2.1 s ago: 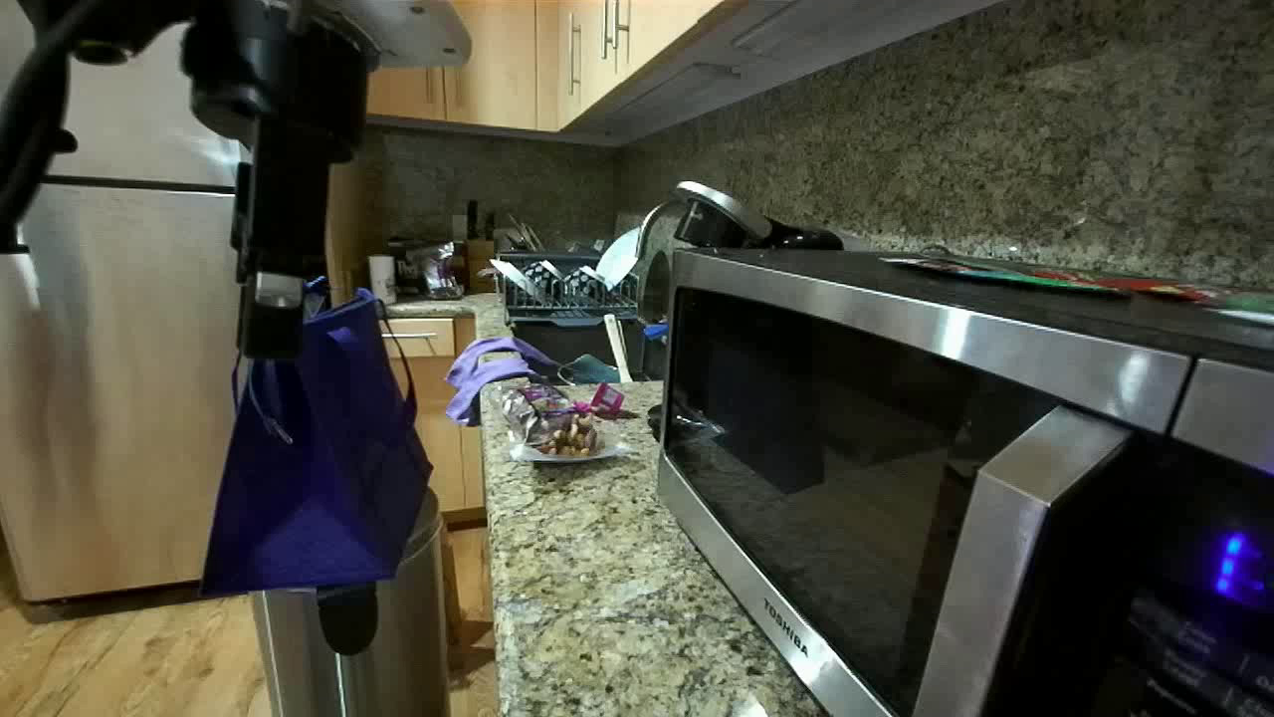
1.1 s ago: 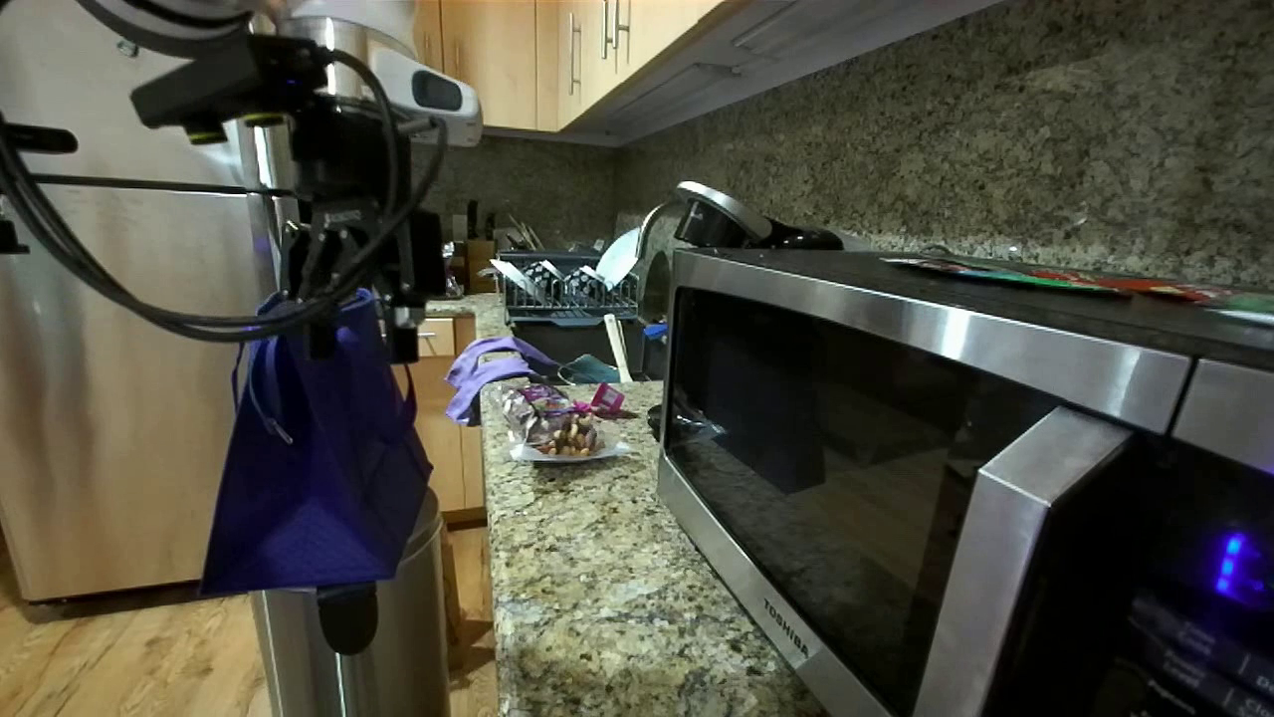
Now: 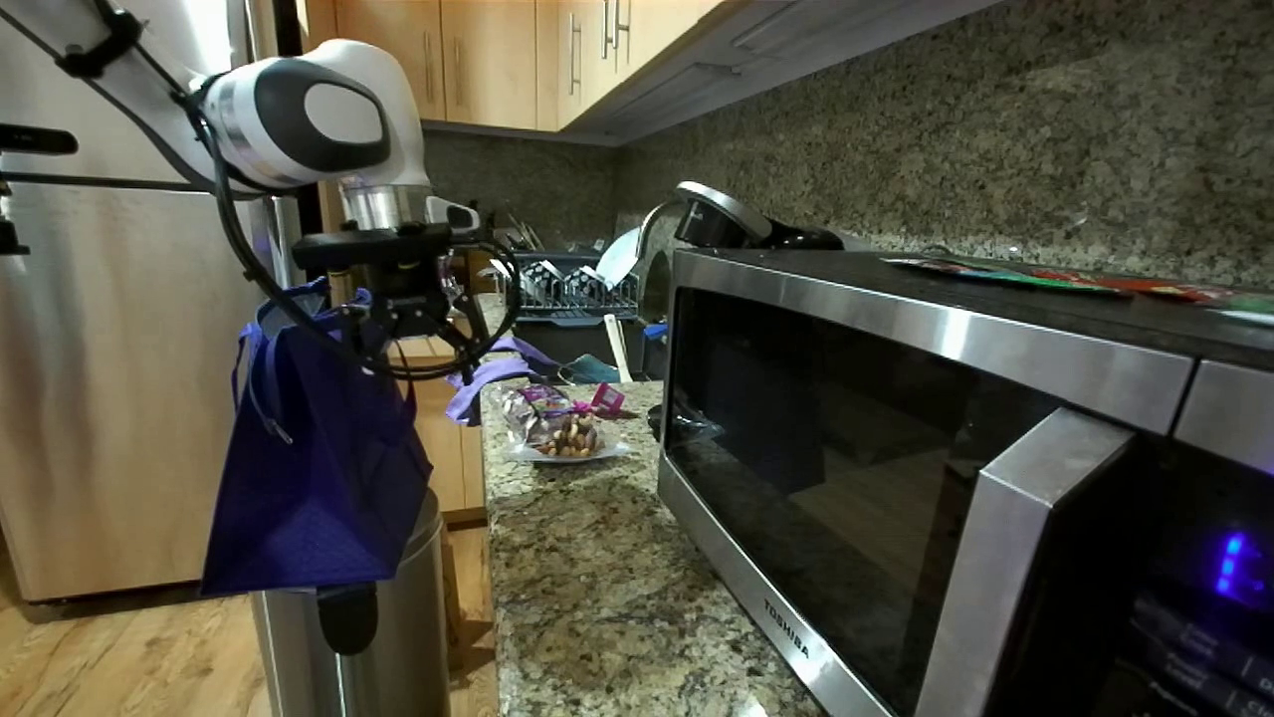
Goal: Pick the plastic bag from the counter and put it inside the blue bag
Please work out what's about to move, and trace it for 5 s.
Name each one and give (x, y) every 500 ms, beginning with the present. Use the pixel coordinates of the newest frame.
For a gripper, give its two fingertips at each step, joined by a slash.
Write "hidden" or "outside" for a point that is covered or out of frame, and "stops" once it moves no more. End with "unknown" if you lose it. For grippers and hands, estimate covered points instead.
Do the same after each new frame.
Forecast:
clear plastic snack bag: (557, 426) (557, 426) (557, 426) (556, 426) (554, 422) (553, 414) (542, 392) (510, 354) (483, 356) (464, 341) (446, 325)
gripper: (467, 384)/(391, 394) (473, 383)/(398, 393) (509, 389)/(442, 409) (544, 403)/(485, 431) (575, 413)/(524, 441) (571, 419)/(545, 434) (541, 399)/(528, 405) (516, 346)/(505, 351) (467, 352)/(458, 355) (451, 321)/(444, 324) (451, 331)/(444, 334)

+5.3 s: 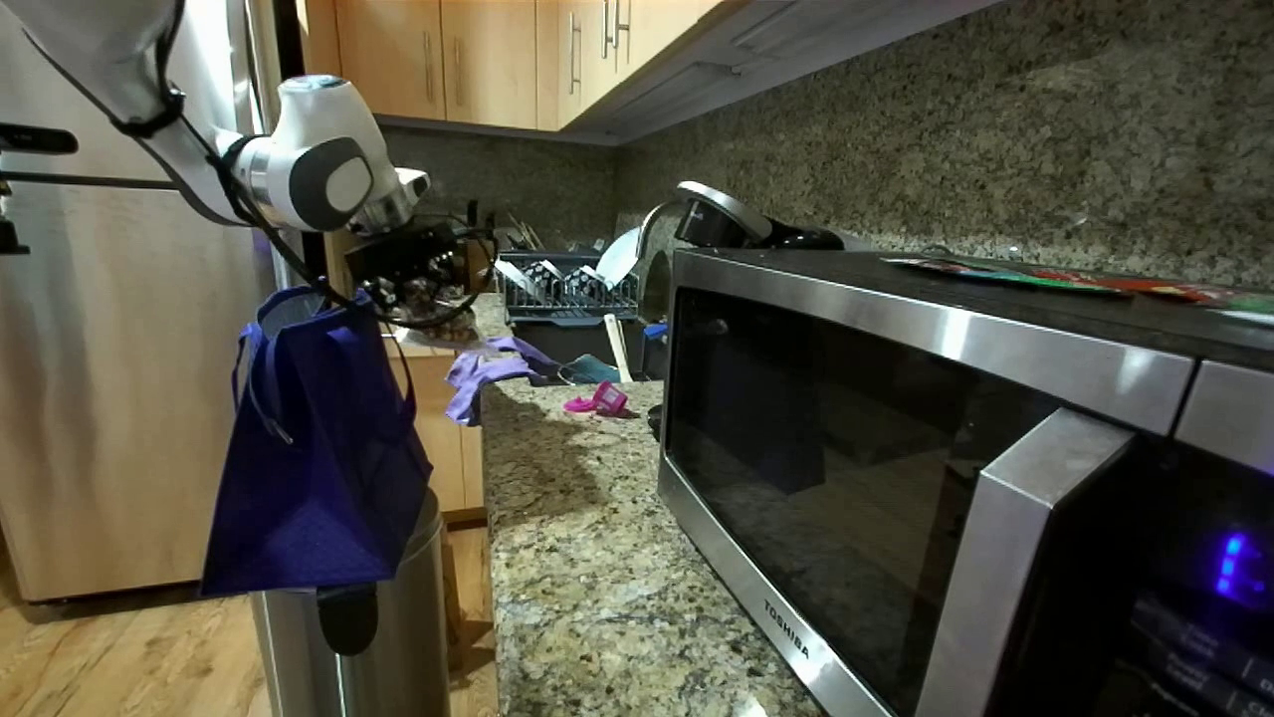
clear plastic snack bag: (434, 315) (413, 234) (355, 213) hidden hidden hidden hidden hidden hidden hidden hidden
blue tote bag: (321, 454) (321, 454) (321, 454) (318, 461) (314, 468) (294, 477) (254, 487) (225, 502) (199, 534) hidden hidden
gripper: (432, 312)/(424, 315) (399, 212)/(391, 215) (338, 178)/(332, 178) (331, 174)/(324, 173) (292, 280)/(286, 278) (227, 300)/(221, 298) (185, 299)/(178, 299) (189, 324)/(183, 325) (257, 350)/(228, 358) (288, 336)/(230, 345) (284, 312)/(224, 300)

